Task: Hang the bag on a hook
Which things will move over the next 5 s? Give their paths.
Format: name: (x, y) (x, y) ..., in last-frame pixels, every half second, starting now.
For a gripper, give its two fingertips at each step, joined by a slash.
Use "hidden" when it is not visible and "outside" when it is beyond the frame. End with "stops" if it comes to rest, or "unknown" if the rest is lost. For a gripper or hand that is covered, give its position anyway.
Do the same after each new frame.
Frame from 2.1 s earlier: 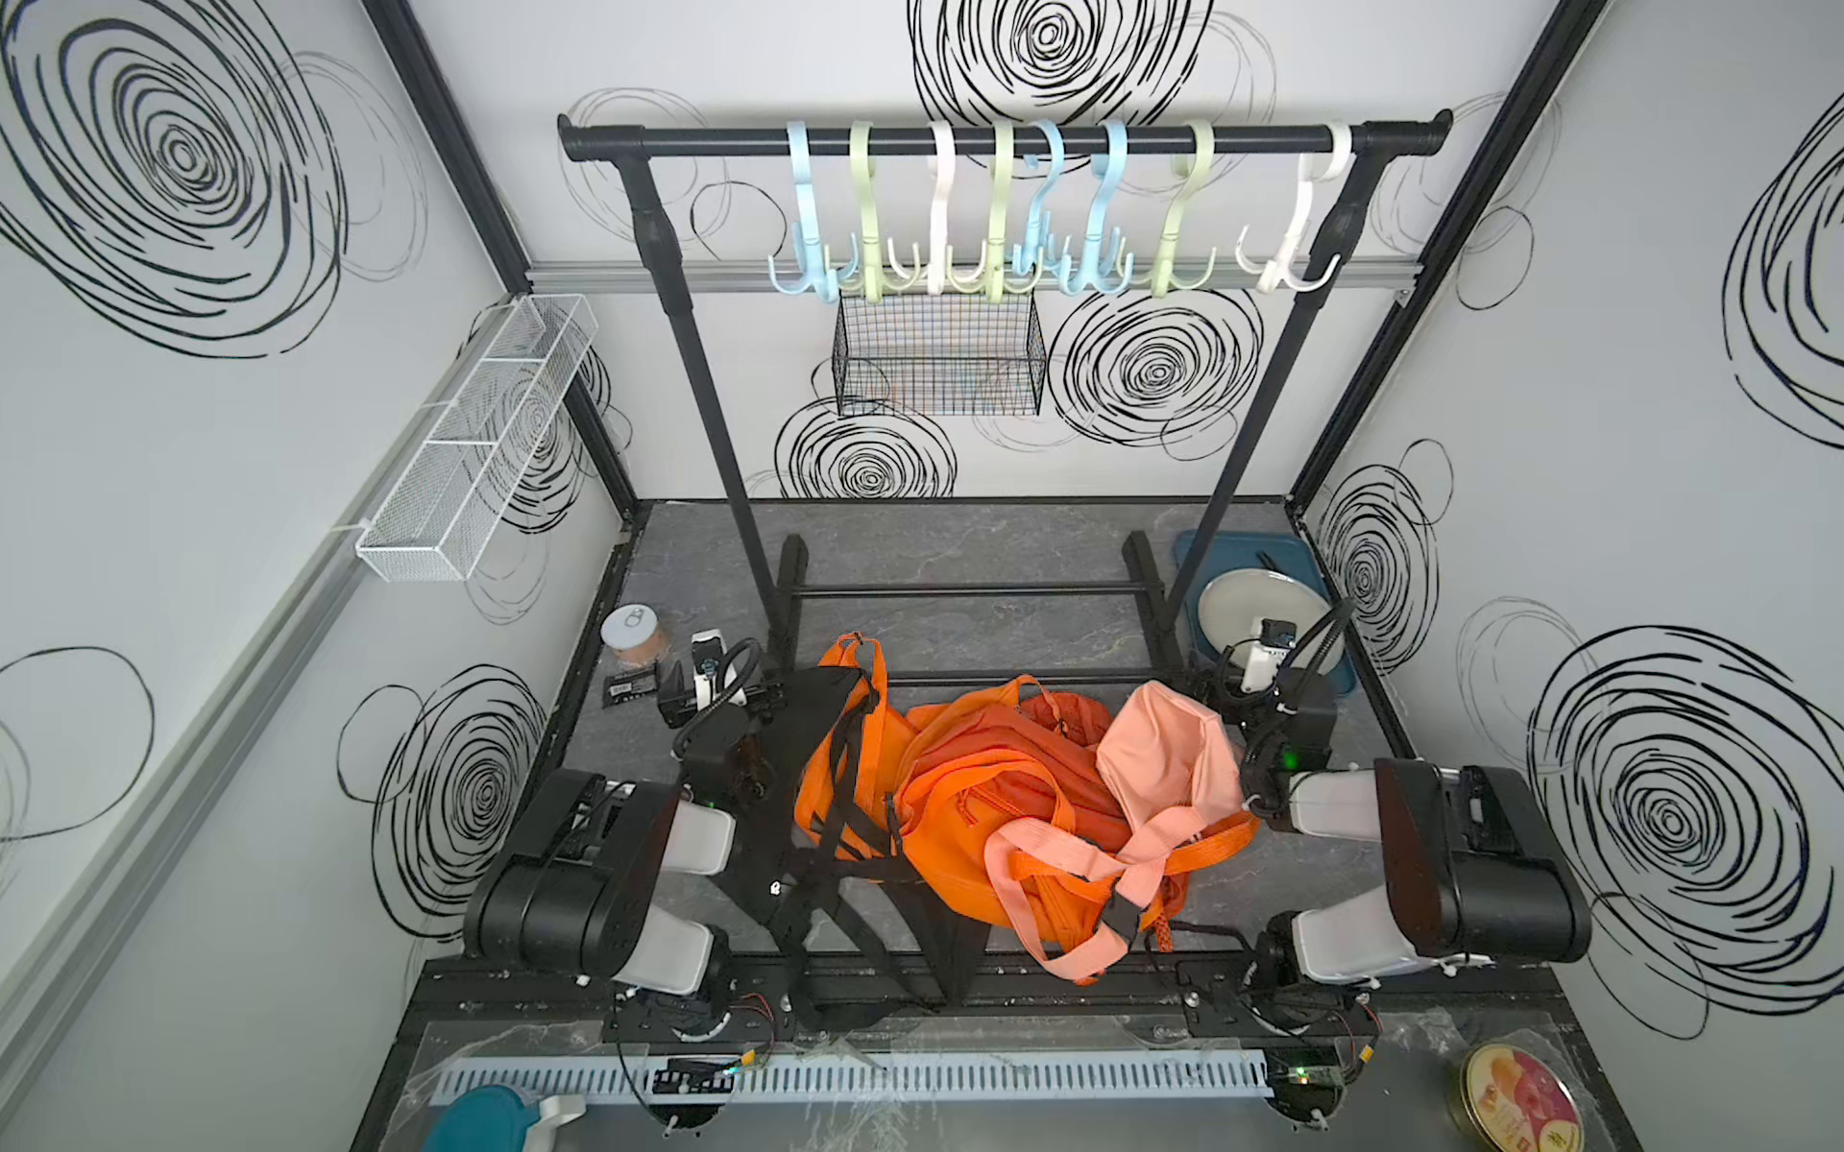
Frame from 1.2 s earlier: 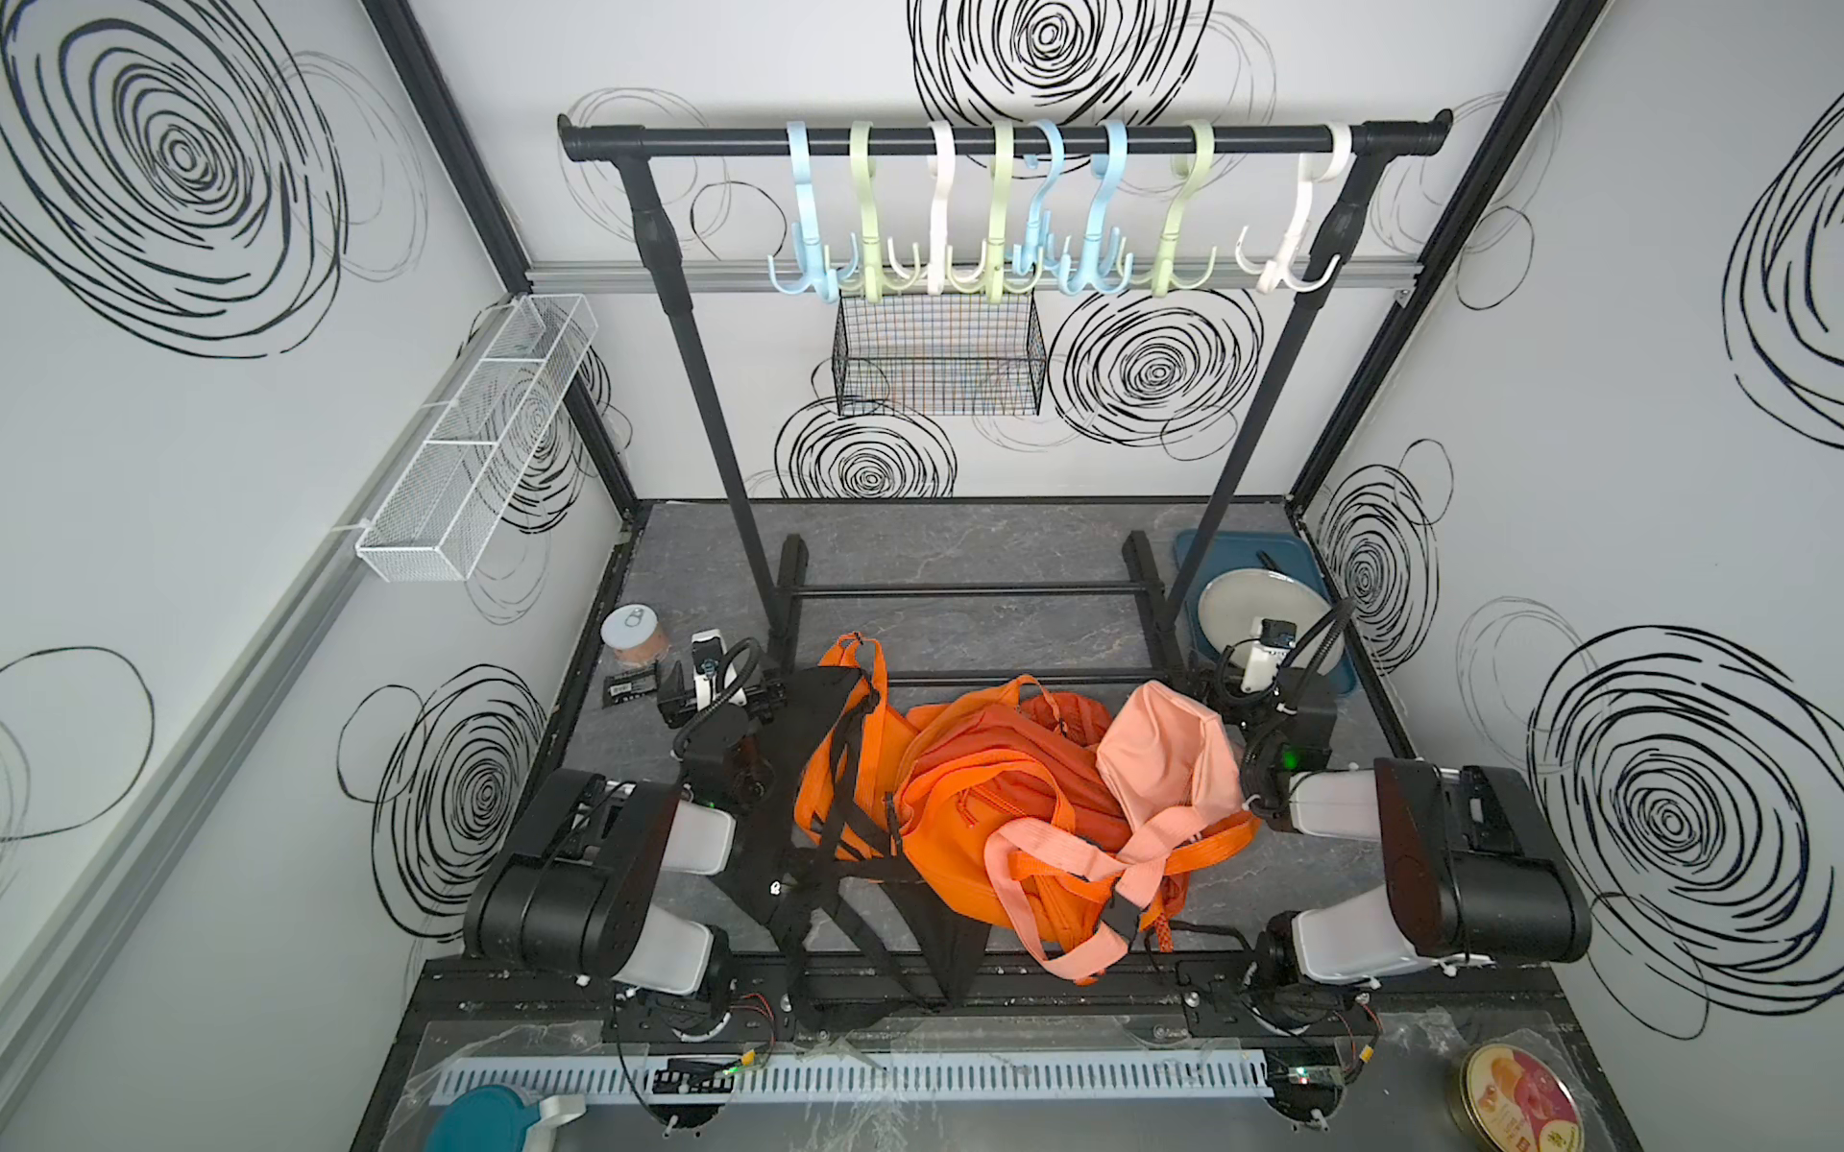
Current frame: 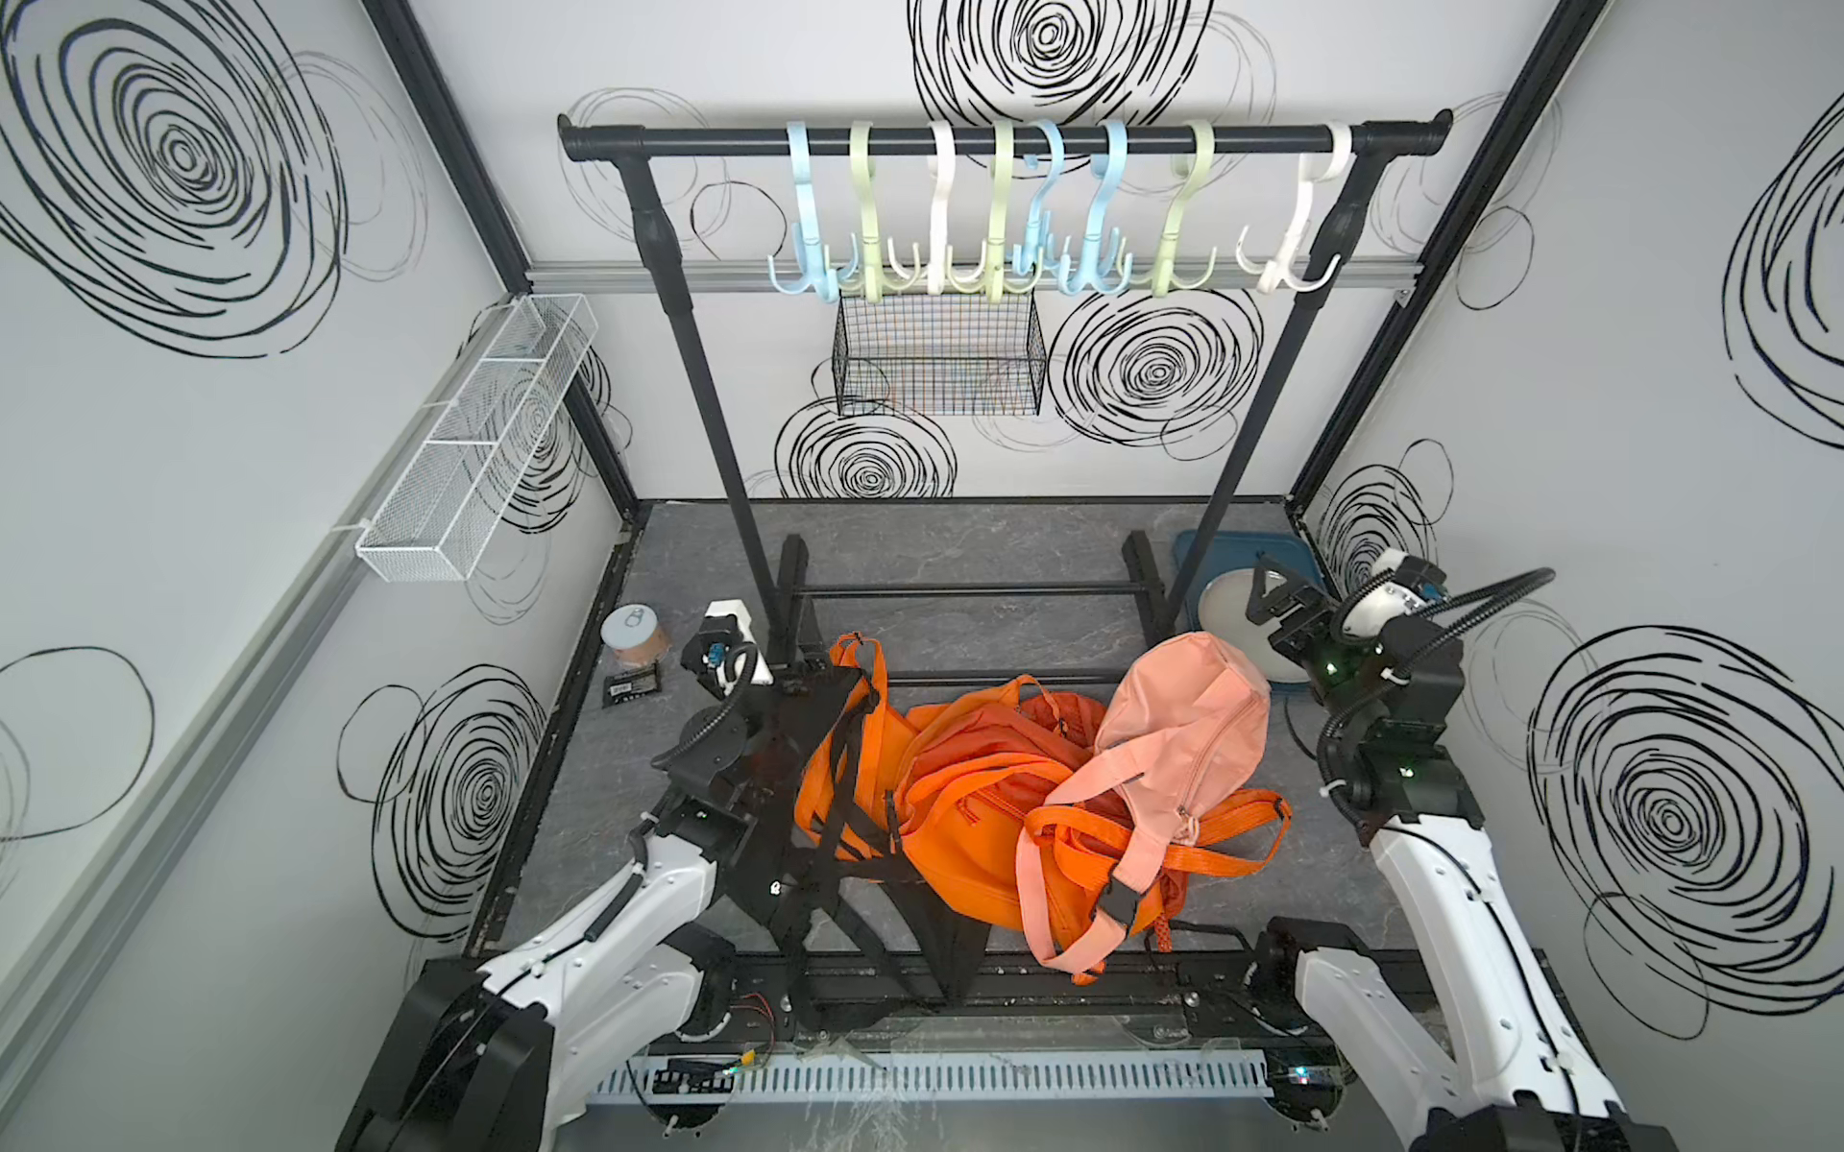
pink sling bag: (1161, 755) (1161, 760) (1166, 766) (1181, 768) (1200, 764) (1204, 769) (1194, 770) (1178, 758) (1174, 727) (1184, 712) (1192, 713)
robot's left gripper: (724, 605)/(806, 597) (712, 603)/(767, 581) (802, 618)/(879, 627) (798, 620)/(886, 643) (796, 628)/(882, 651) (807, 630)/(892, 656) (817, 633)/(901, 662) (885, 658)/(960, 707) (1013, 699)/(1079, 771) (1084, 675)/(1148, 741) (1116, 703)/(1131, 717)
robot's right gripper: (1255, 564)/(1309, 600) (1100, 661)/(1166, 668) (1076, 729)/(1134, 744) (1042, 806)/(1101, 786) (1066, 791)/(1138, 776) (1130, 743)/(1203, 759) (1128, 757)/(1170, 772) (1137, 698)/(1156, 703) (1168, 616)/(1169, 617) (1196, 586)/(1197, 587) (1241, 560)/(1243, 560)

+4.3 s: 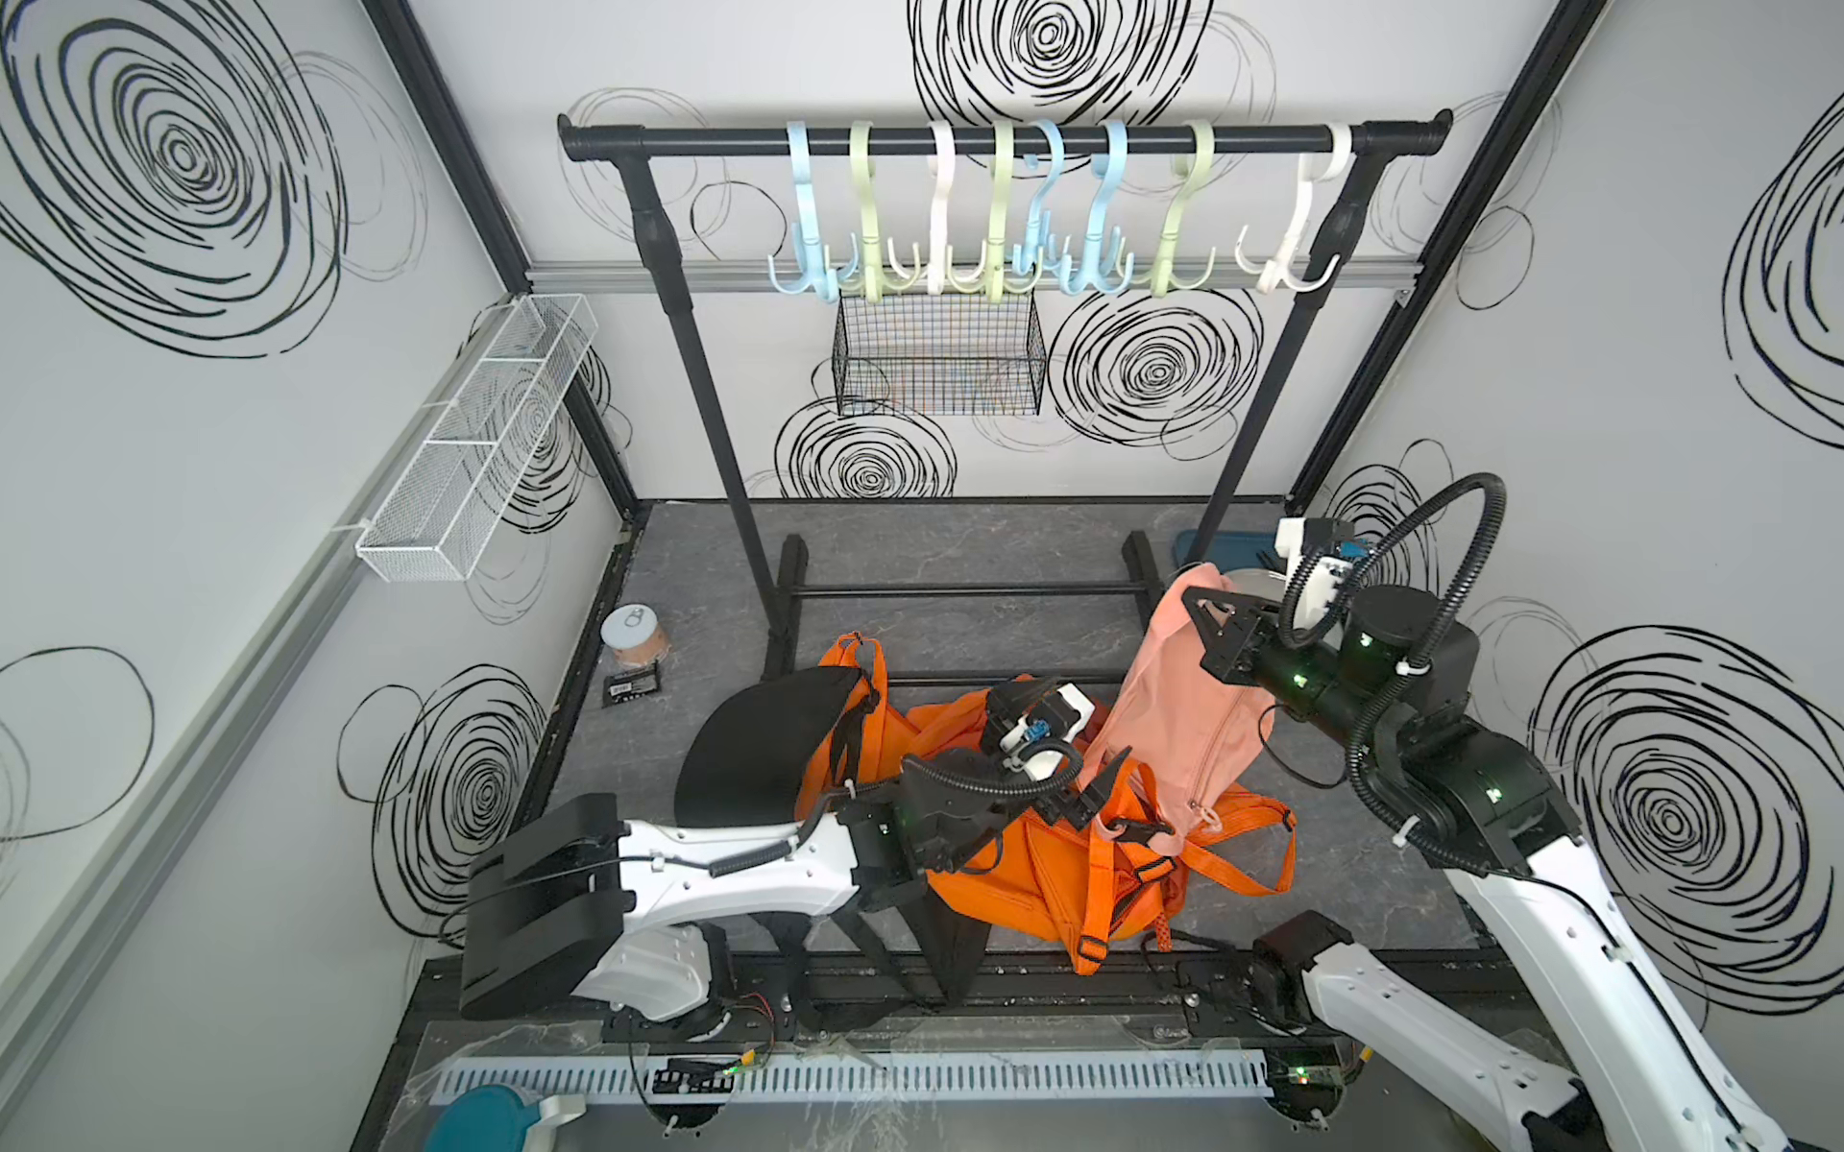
pink sling bag: (1181, 711) (1189, 712) (1197, 714) (1143, 696) (1051, 669) (1048, 669) (1094, 647) (1246, 580) (1223, 558) (1200, 536) (1184, 522)
robot's left gripper: (1060, 679)/(1128, 749) (1104, 694)/(1138, 728) (1111, 660)/(1114, 662) (1148, 461)/(1152, 464) (1133, 491)/(1135, 493) (1117, 482)/(1119, 484) (1127, 439)/(1130, 442) (1195, 373)/(1199, 375) (1221, 331)/(1225, 332) stops
robot's right gripper: (1183, 595)/(1185, 596) (1222, 567)/(1223, 567) (1263, 566)/(1264, 566) (1222, 589)/(1279, 587) (1146, 608)/(1207, 575) (1117, 590)/(1165, 569) (1234, 496)/(1237, 495) (1292, 283)/(1295, 283) (1306, 227)/(1308, 227) (1290, 228)/(1291, 229) (1282, 239)/(1284, 240)

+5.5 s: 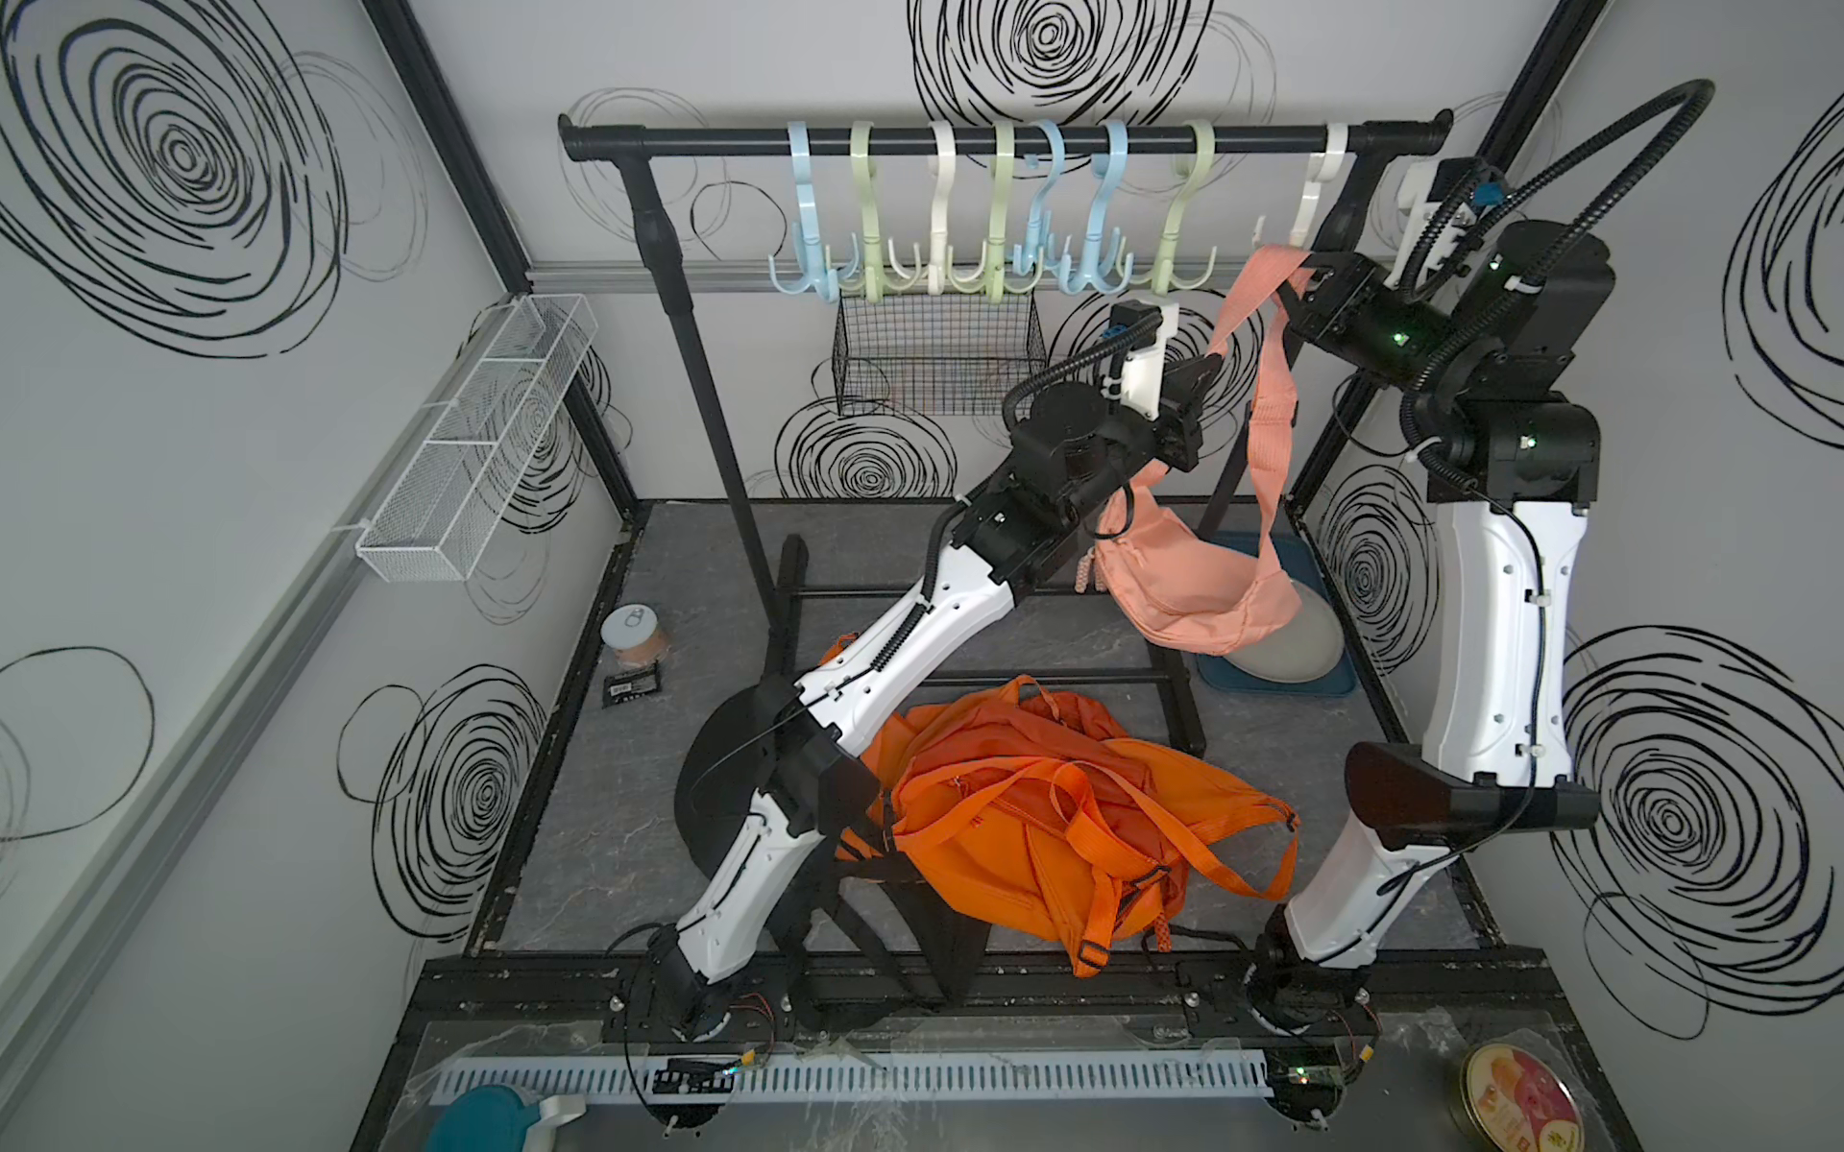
robot's left gripper: (1216, 358)/(1219, 359) (1205, 365)/(1208, 366) (1195, 363)/(1198, 364) (1193, 332)/(1195, 333) (1189, 314)/(1192, 314) (1192, 341)/(1195, 342) (1197, 371)/(1199, 372) (1194, 373)/(1196, 374) (1199, 379)/(1201, 380) (1220, 335)/(1222, 336) (1191, 317)/(1193, 317)
robot's right gripper: (1280, 260)/(1282, 261) (1278, 281)/(1284, 284) (1302, 287)/(1304, 287) (1309, 258)/(1310, 258) (1308, 237)/(1309, 238) (1291, 254)/(1293, 255) (1279, 257)/(1294, 267) (1300, 269)/(1307, 273) (1322, 291)/(1324, 292) (1380, 263)/(1382, 263) (1344, 249)/(1345, 250)

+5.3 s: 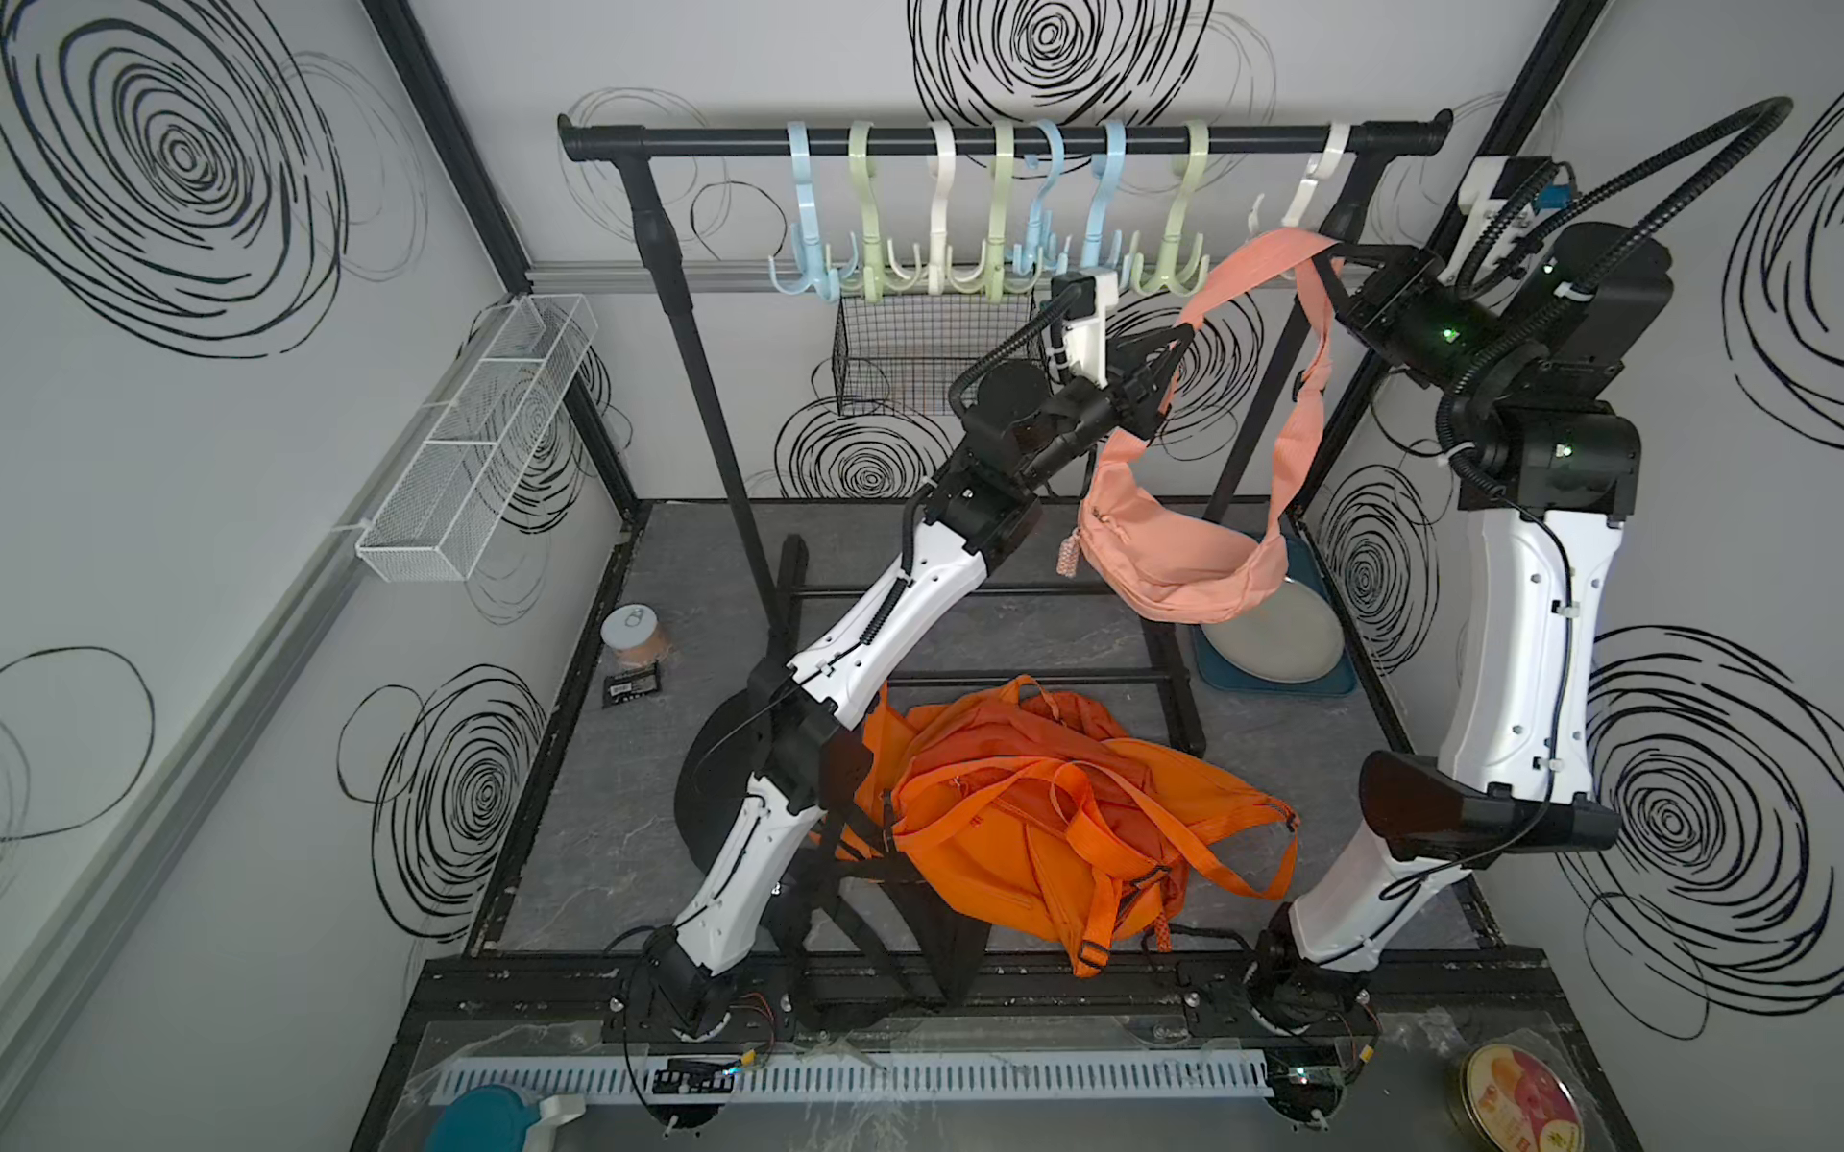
pink sling bag: (1181, 516) (1184, 516) (1180, 509) (1176, 510) (1171, 507) (1159, 504) (1174, 522) (1172, 518) (1195, 528) (1215, 544) (1204, 545)
robot's left gripper: (1187, 325)/(1189, 326) (1175, 312)/(1177, 313) (1174, 289)/(1176, 290) (1173, 320)/(1175, 320) (1188, 331)/(1190, 332) (1167, 322)/(1169, 323) (1181, 346)/(1182, 346) (1168, 360)/(1197, 372) (1169, 386)/(1206, 402) (1185, 404)/(1223, 422) (1178, 389)/(1228, 416)
robot's right gripper: (1329, 249)/(1329, 250) (1332, 254)/(1333, 255) (1338, 242)/(1340, 243) (1314, 248)/(1315, 248) (1318, 234)/(1319, 235) (1296, 234)/(1297, 234) (1292, 249)/(1293, 249) (1287, 236)/(1331, 253) (1307, 248)/(1359, 270) (1307, 268)/(1365, 299) (1308, 315)/(1376, 351)

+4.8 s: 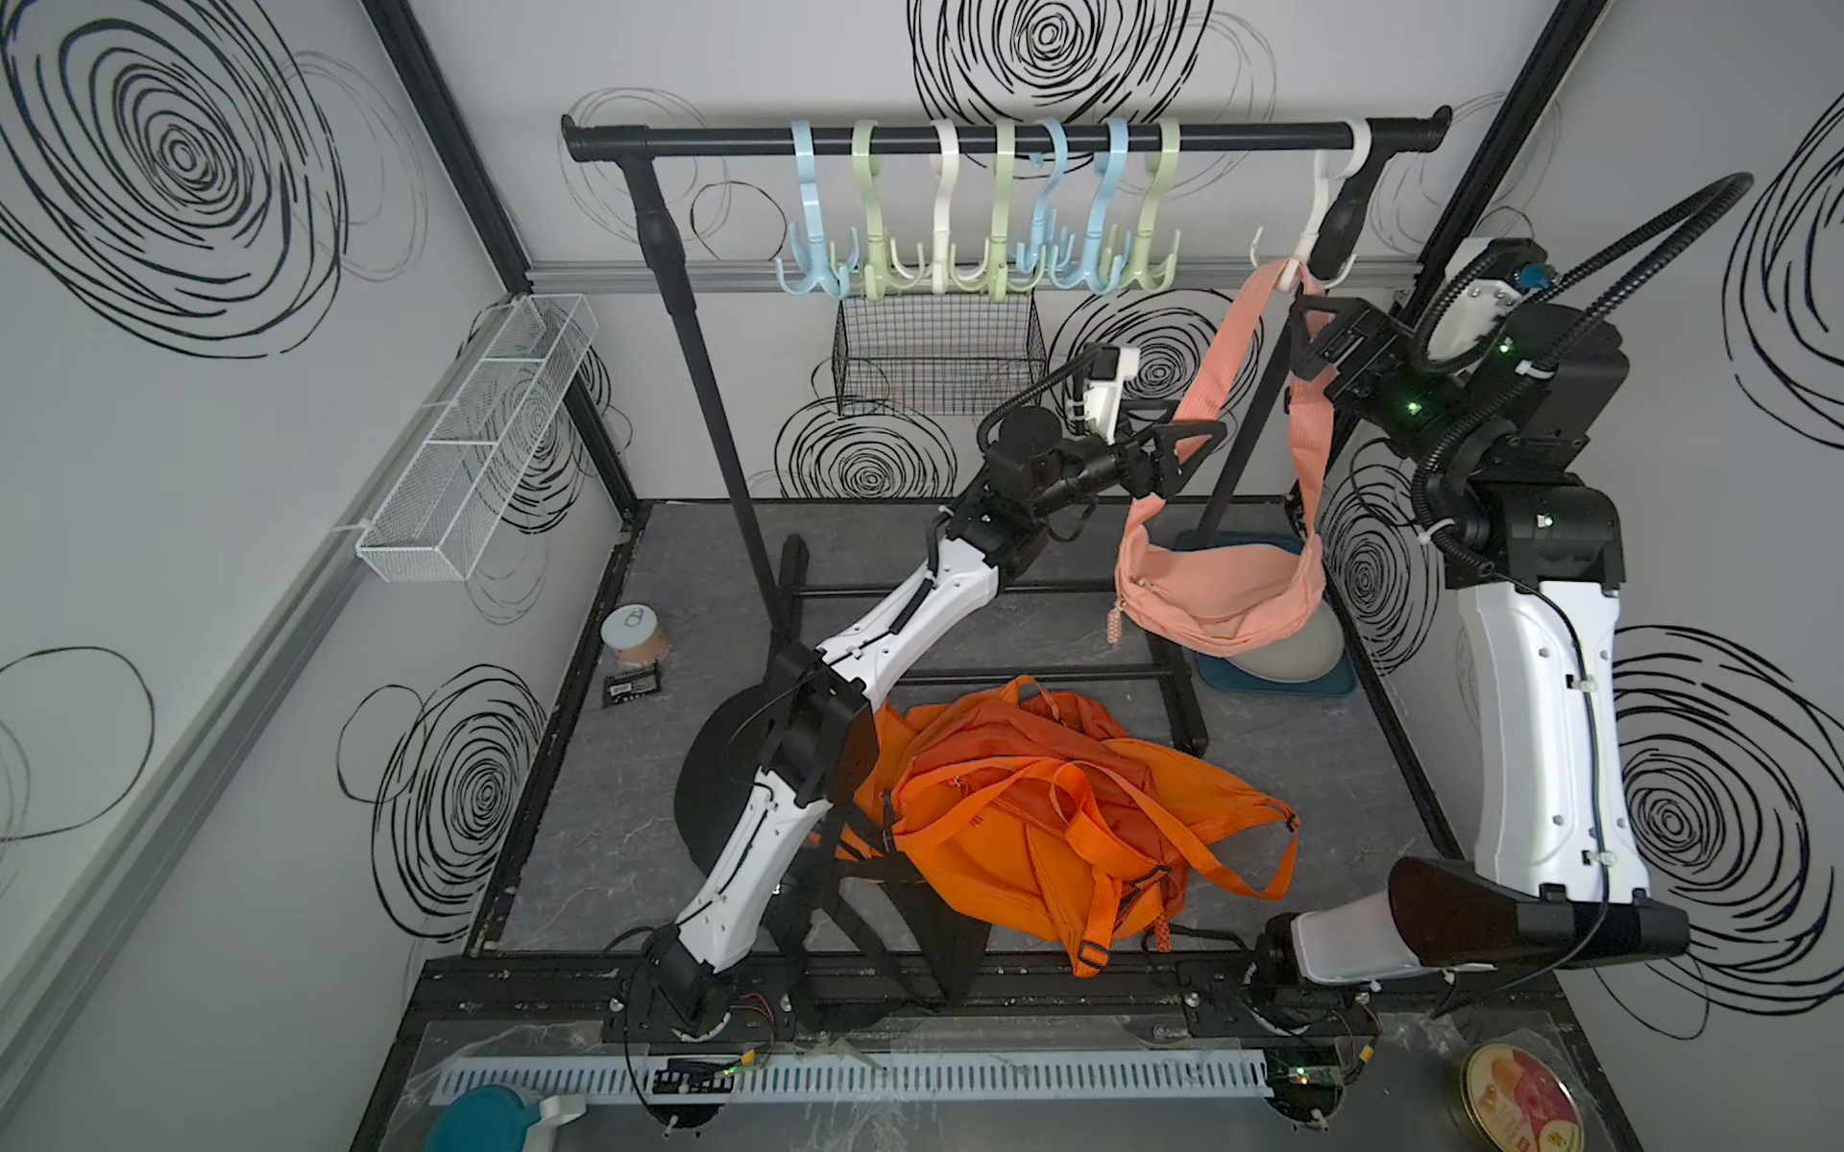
pink sling bag: (1225, 553) (1174, 534) (1155, 514) (1152, 510) (1161, 527) (1161, 533) (1150, 510) (1150, 513) (1158, 527) (1156, 522) (1158, 511)
orange crescent bag: (1161, 818) (1161, 818) (1161, 818) (1161, 818) (1161, 818) (1155, 812) (1155, 783) (1150, 755) (1118, 729) (1096, 726) (1063, 546)
robot's left gripper: (1183, 404)/(1227, 428) (1148, 397)/(1205, 428) (1048, 468)/(1119, 522) (963, 557)/(1037, 608) (967, 578)/(1039, 635) (980, 590)/(1049, 653) (1043, 628)/(1103, 715) (1083, 631)/(1136, 698) (1087, 619)/(1092, 625) (1086, 546)/(1088, 548) (1105, 377)/(1107, 378)
robot's right gripper: (1299, 305)/(1365, 341) (1325, 325)/(1397, 354) (1121, 619)/(1182, 610) (1090, 784)/(1130, 781) (1100, 787)/(1127, 784) (1112, 730)/(1113, 730) (1116, 592)/(1118, 592) (1122, 522)/(1123, 521) (1153, 469)/(1154, 469) (1162, 394)/(1163, 393) (1241, 226)/(1242, 226)

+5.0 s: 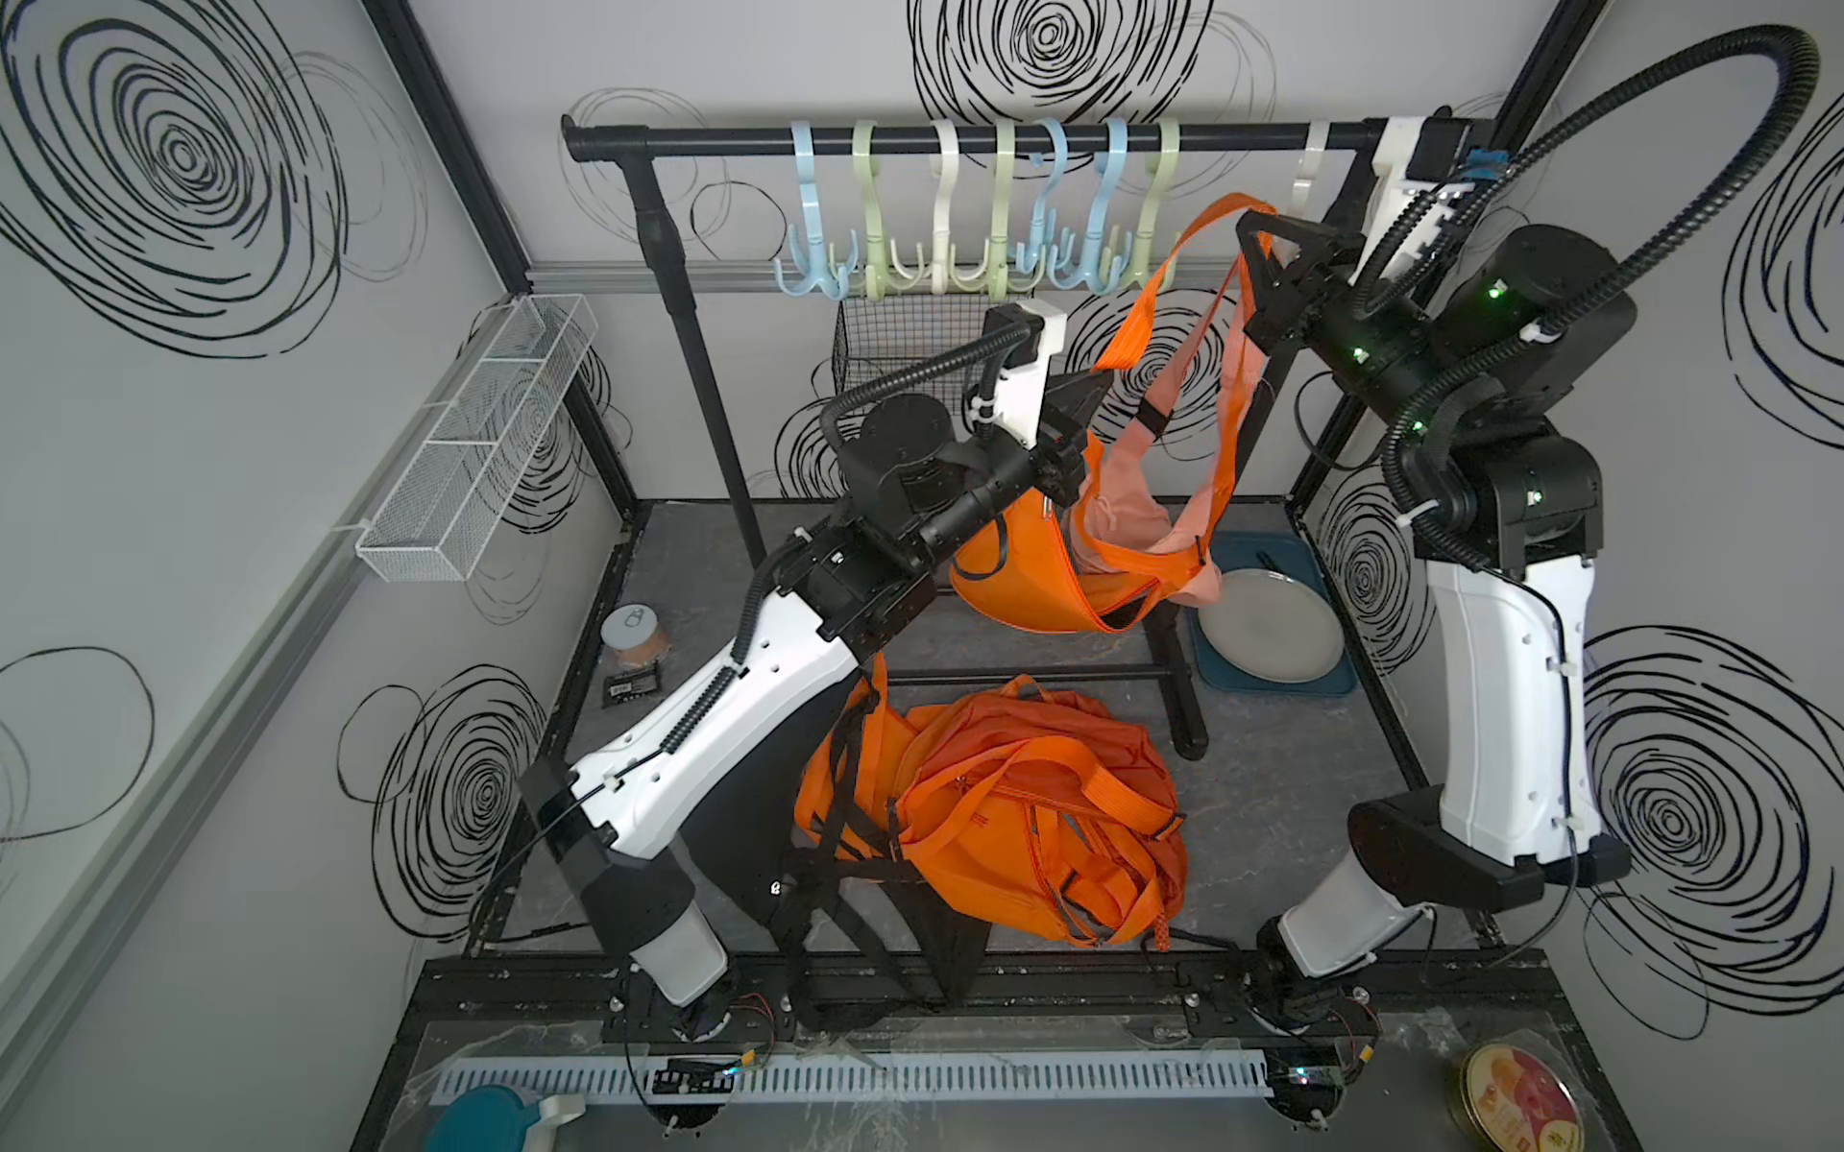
orange crescent bag: (1060, 533) (1101, 553) (1106, 569) (1114, 570) (1121, 578) (1126, 577) (1111, 559) (1103, 547) stops
green plastic hook: (1147, 225) (1147, 225) (1147, 224) (1164, 222) (1219, 223) (1236, 222) (1212, 215) stops
robot's left gripper: (1108, 373)/(1111, 374) (1136, 360)/(1138, 361) (1136, 387)/(1138, 389) (1136, 418)/(1138, 419) (1146, 415)/(1148, 416) (1090, 433)/(1154, 469) (951, 498)/(1030, 543) (833, 571)/(920, 597) (834, 572)/(921, 598) (838, 573)/(925, 600) (862, 577)/(946, 614)
robot's right gripper: (1239, 222)/(1241, 222) (1196, 235)/(1197, 235) (1181, 269)/(1182, 269) (1173, 323)/(1174, 323) (1246, 337)/(1246, 337) (1253, 345)/(1270, 350) (1284, 411)/(1340, 419) (1043, 753)/(1087, 736) (1067, 767)/(1116, 755) (1080, 780)/(1091, 777) (1064, 717)/(1065, 716)

